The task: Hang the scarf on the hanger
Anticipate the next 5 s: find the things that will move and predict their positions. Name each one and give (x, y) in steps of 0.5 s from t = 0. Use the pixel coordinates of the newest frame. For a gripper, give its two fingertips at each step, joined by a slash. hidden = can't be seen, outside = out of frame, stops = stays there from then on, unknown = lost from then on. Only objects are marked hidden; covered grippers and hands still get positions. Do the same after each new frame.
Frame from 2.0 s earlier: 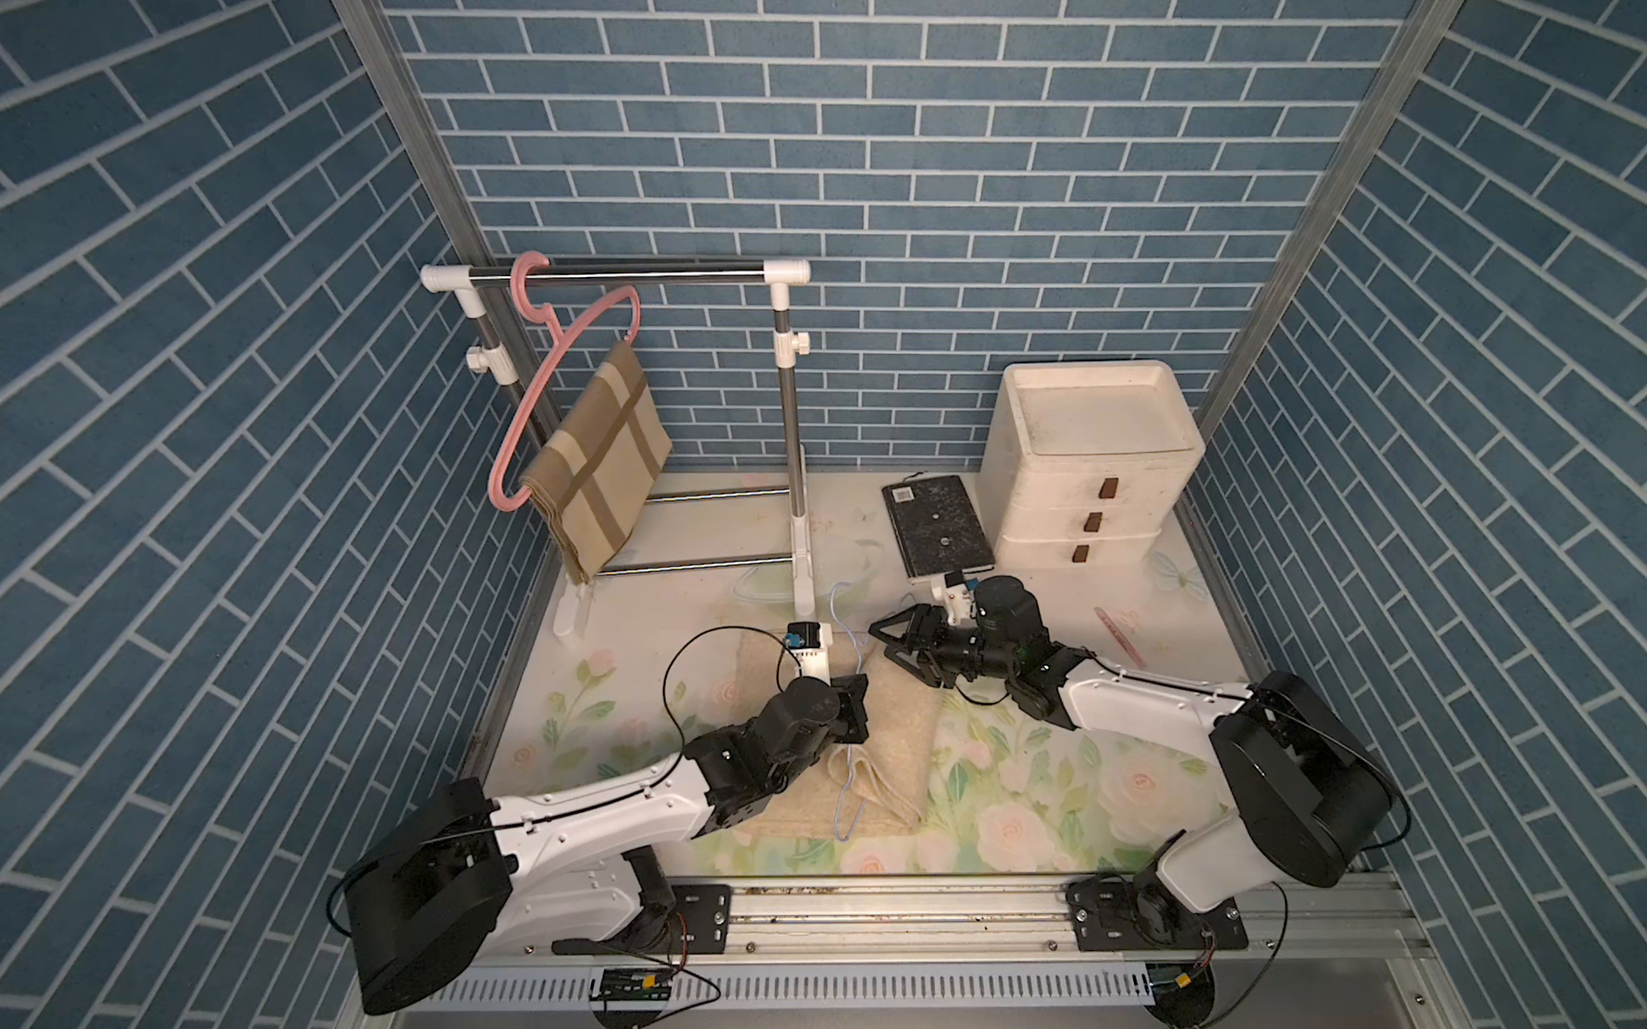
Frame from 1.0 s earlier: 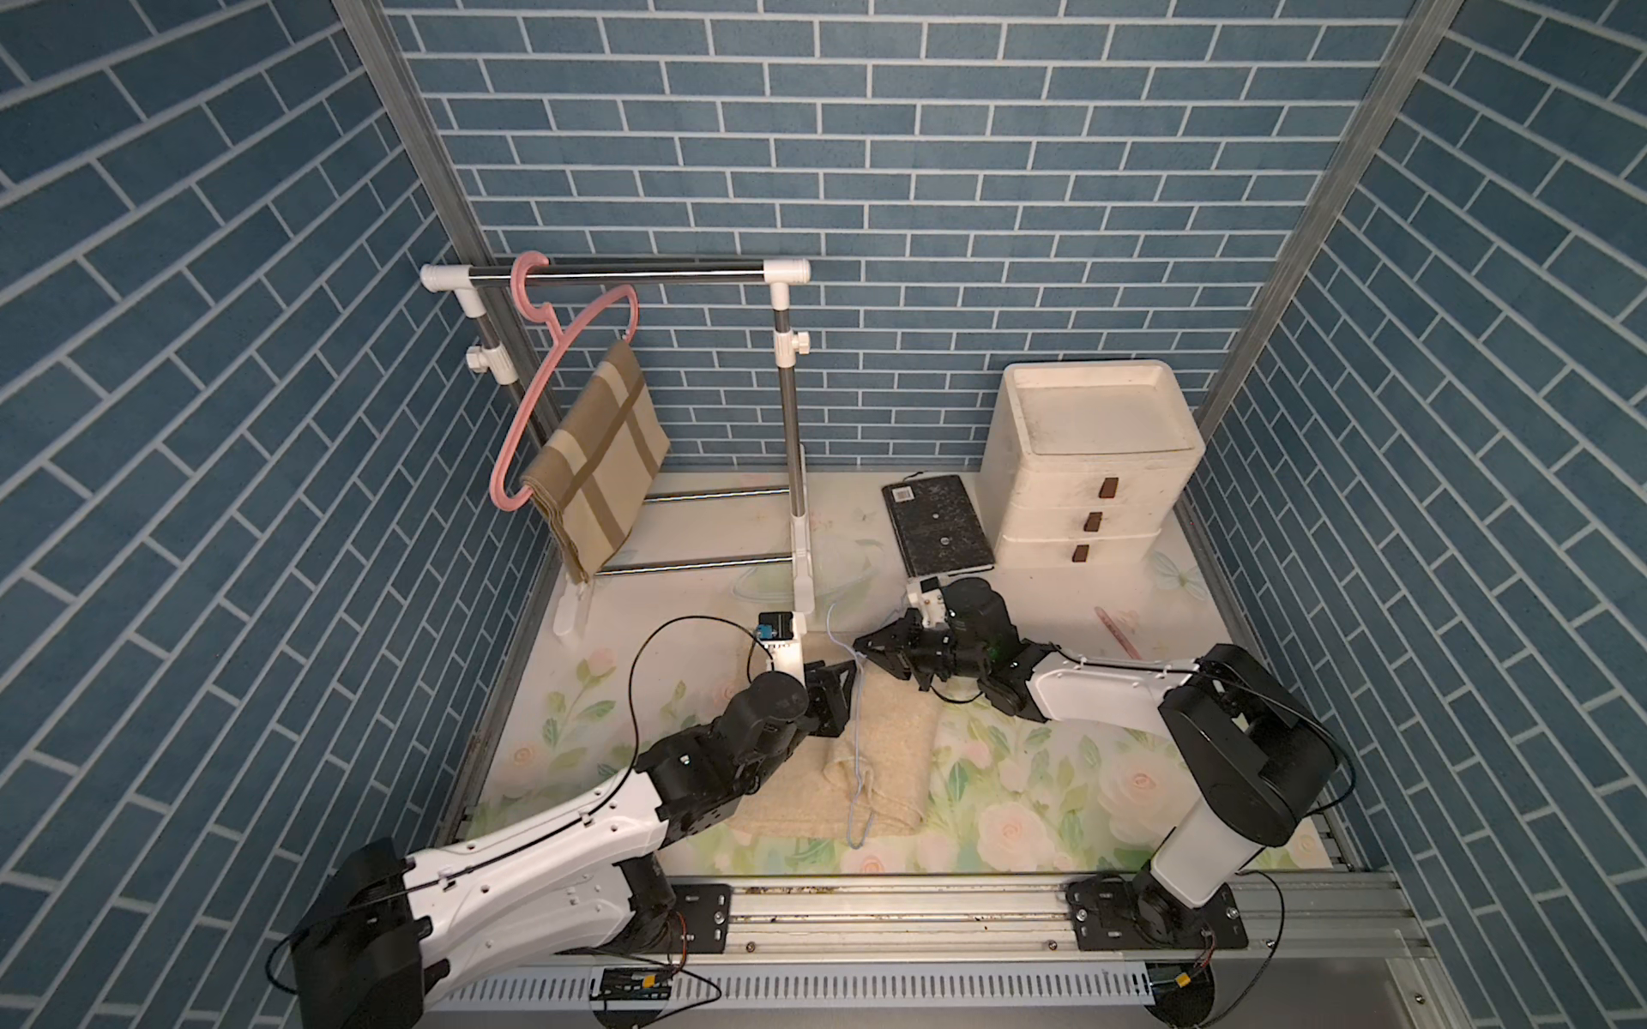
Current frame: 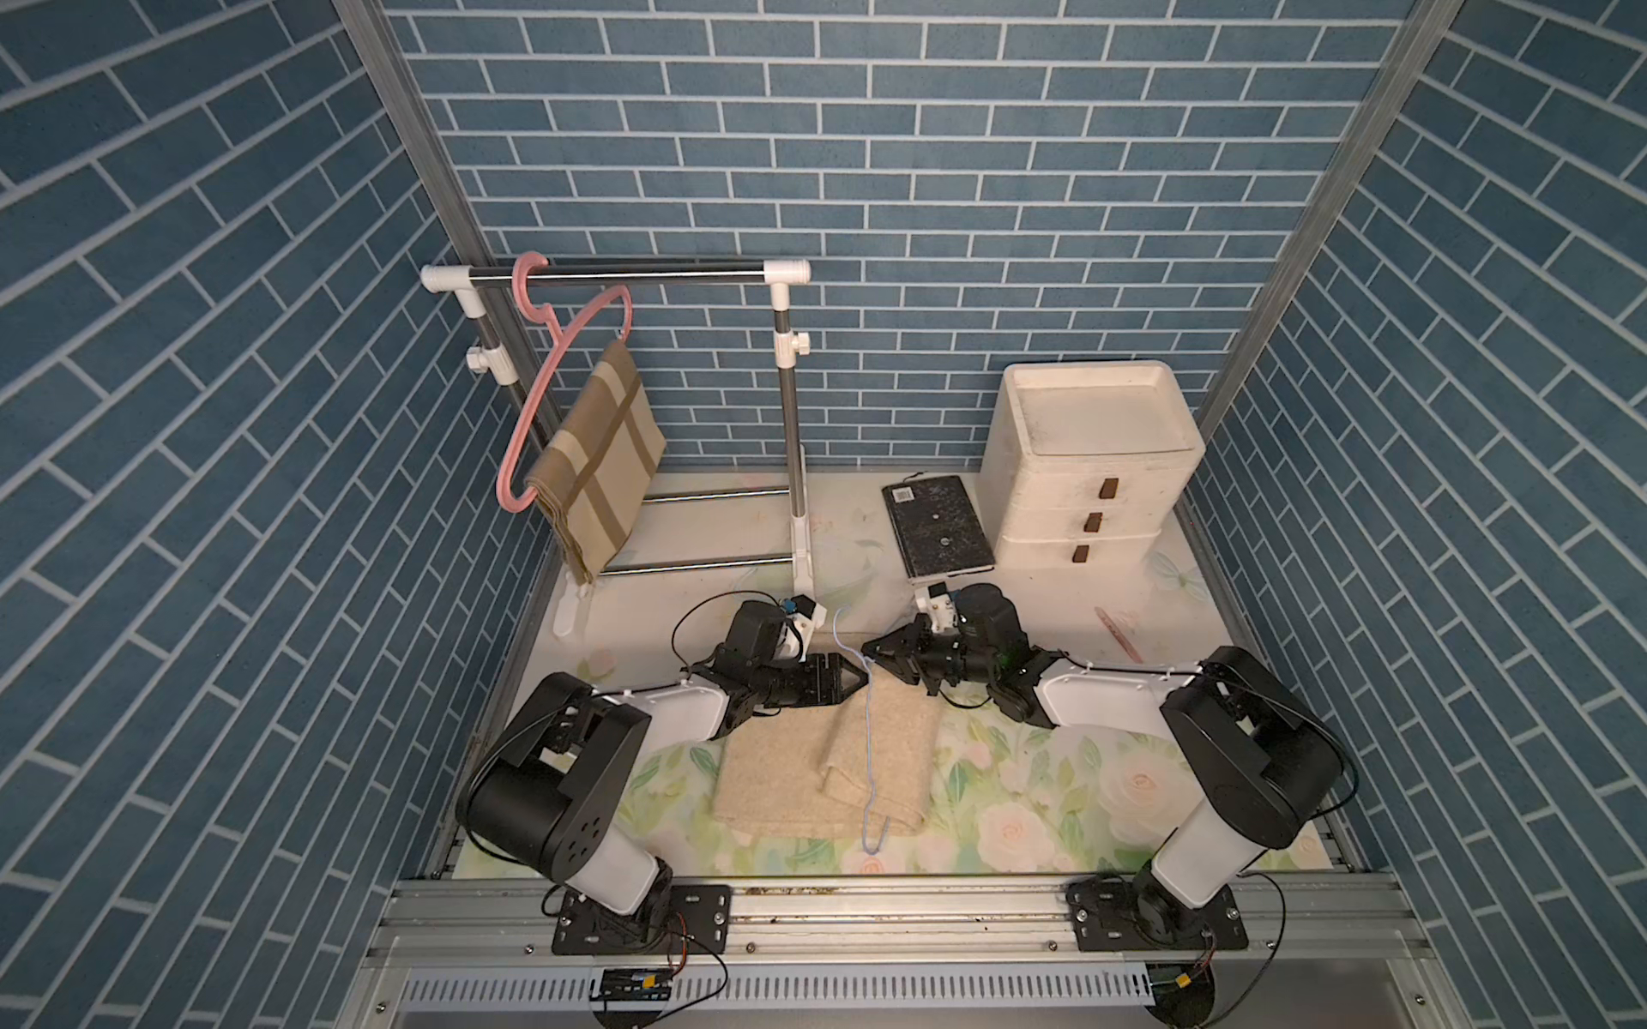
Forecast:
beige scarf: (829, 736) (829, 736) (829, 733) (816, 724) (796, 718) (791, 720) (790, 718) (822, 716) (849, 725) (860, 731) (870, 730)
light blue wire hanger: (867, 725) (867, 725) (870, 719) (868, 705) (858, 704) (861, 727) (870, 720) (910, 674) (937, 660) stops
robot's left gripper: (837, 683)/(866, 679) (864, 688)/(883, 687) (891, 693)/(895, 693) (832, 661)/(834, 661) (752, 666)/(754, 665) (738, 673)/(741, 672) (733, 689)/(738, 688) (723, 643)/(750, 637) (882, 621)/(911, 634) (926, 671)/(955, 685) (949, 692)/(950, 692)
robot's right gripper: (863, 647)/(865, 650) (863, 646)/(865, 649) (865, 647)/(866, 649) (858, 637)/(858, 639) (838, 649)/(839, 651) (848, 671)/(849, 674) (874, 659)/(874, 661) (902, 624)/(903, 626) (935, 613)/(936, 615) stops

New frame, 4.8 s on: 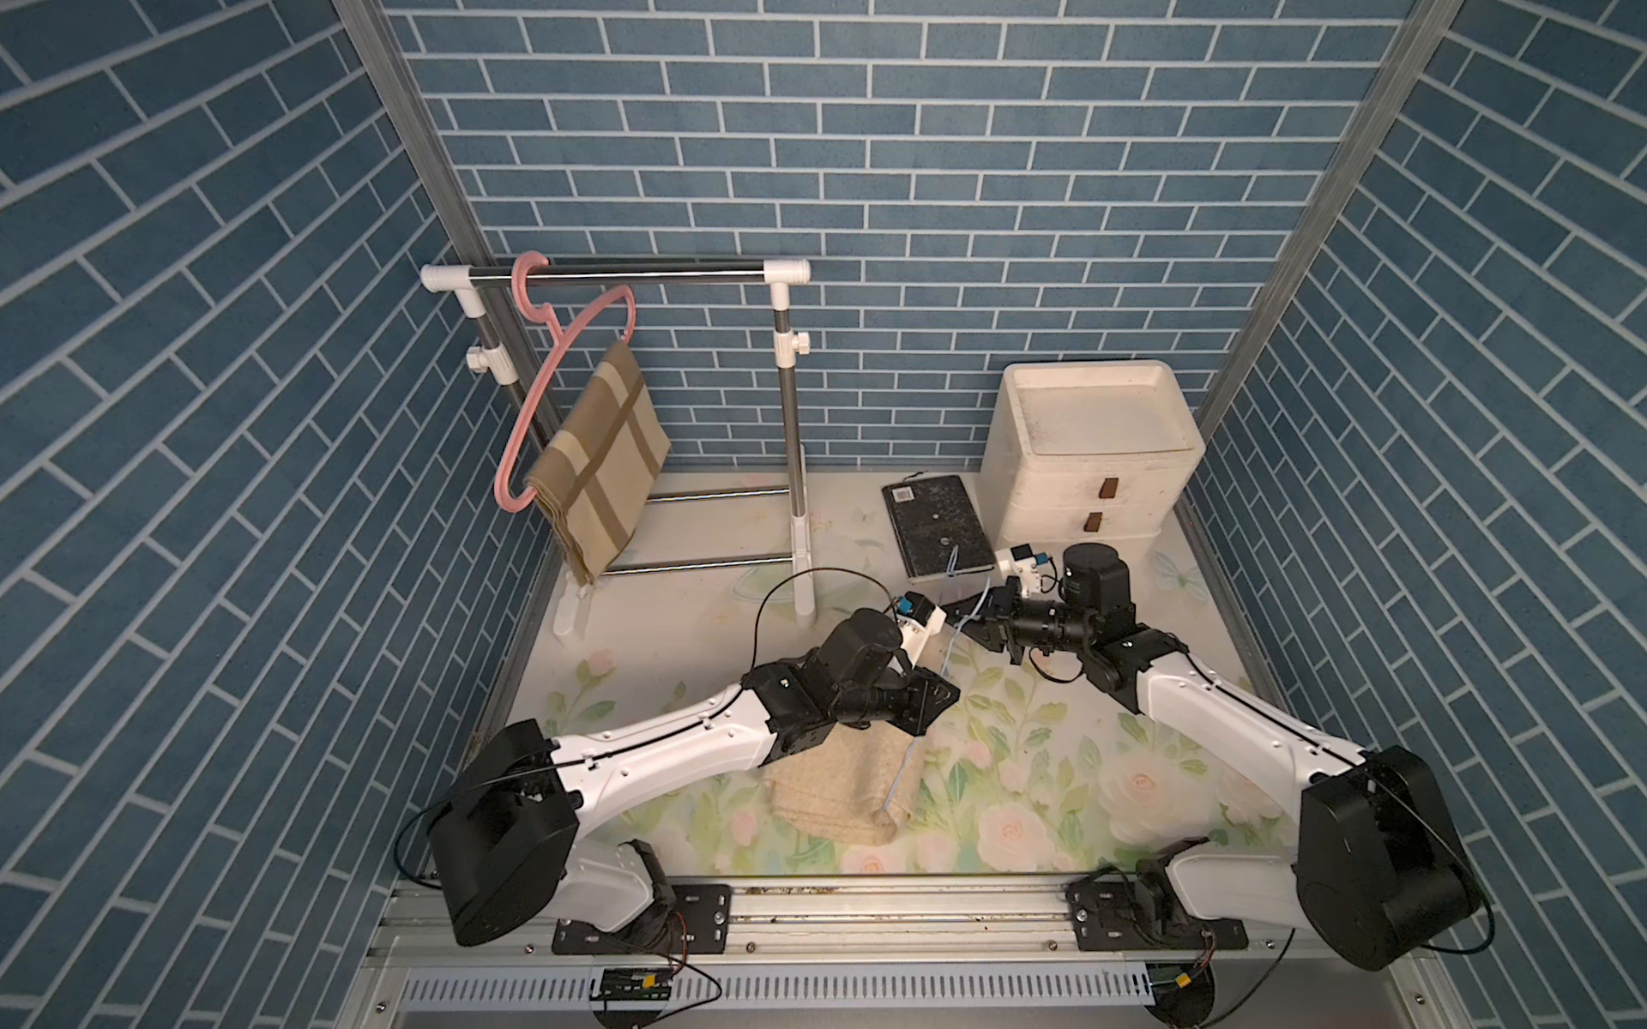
beige scarf: (862, 731) (887, 728) (884, 688) (883, 674) (883, 666) (883, 661) (887, 646) (887, 630) (811, 583) (701, 536) (736, 463)
light blue wire hanger: (944, 659) (931, 645) (889, 599) (886, 585) (888, 580) (888, 579) (883, 583) (869, 583) (773, 554) (692, 497) (689, 406)
robot's left gripper: (950, 692)/(959, 696) (943, 662)/(945, 663) (898, 597)/(900, 597) (897, 584)/(900, 585) (899, 584)/(902, 585) (901, 583)/(903, 584) (899, 588)/(901, 588) (886, 592)/(889, 593) (779, 566)/(782, 567) (692, 509)/(694, 510) (690, 409)/(693, 409)
robot's right gripper: (941, 610)/(942, 613) (947, 576)/(952, 586) (991, 546)/(1013, 554) (946, 555)/(969, 549) (934, 548)/(953, 543) (929, 551)/(934, 550) (933, 538)/(933, 538) (942, 520)/(948, 520) (1006, 495)/(1026, 494) (1003, 525)/(1023, 527) (1000, 532)/(1019, 534)

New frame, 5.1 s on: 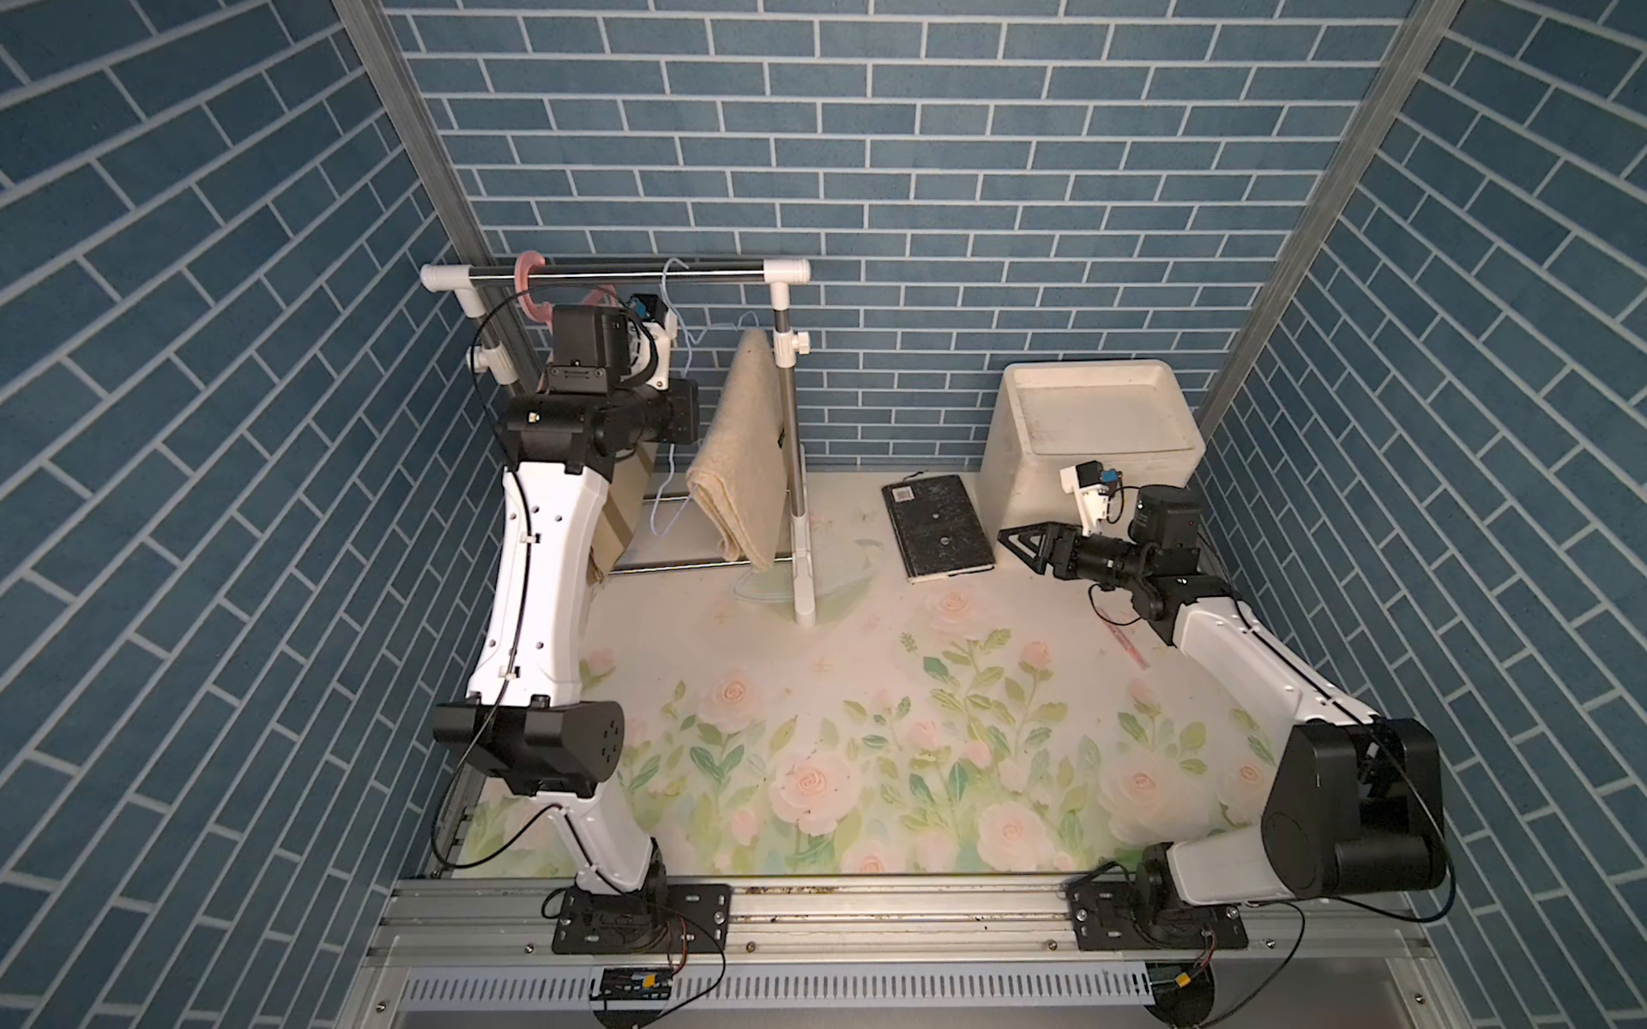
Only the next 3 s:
beige scarf: (744, 453) (690, 414) (711, 448) (686, 469) (711, 447) (694, 476) (697, 457)
light blue wire hanger: (690, 394) (664, 376) (674, 385) (669, 386) stops
robot's left gripper: (687, 402)/(689, 402) (676, 372)/(678, 372) (664, 395)/(686, 394) (625, 504)/(678, 501) (635, 614)/(696, 603) (594, 630)/(659, 604) (602, 634)/(668, 615)
robot's right gripper: (999, 535)/(1018, 536) (999, 539)/(1018, 540) (1004, 539)/(1026, 543) (1083, 527)/(1138, 532) (1106, 610)/(1173, 621) (1084, 613)/(1148, 614) (1083, 606)/(1148, 607)

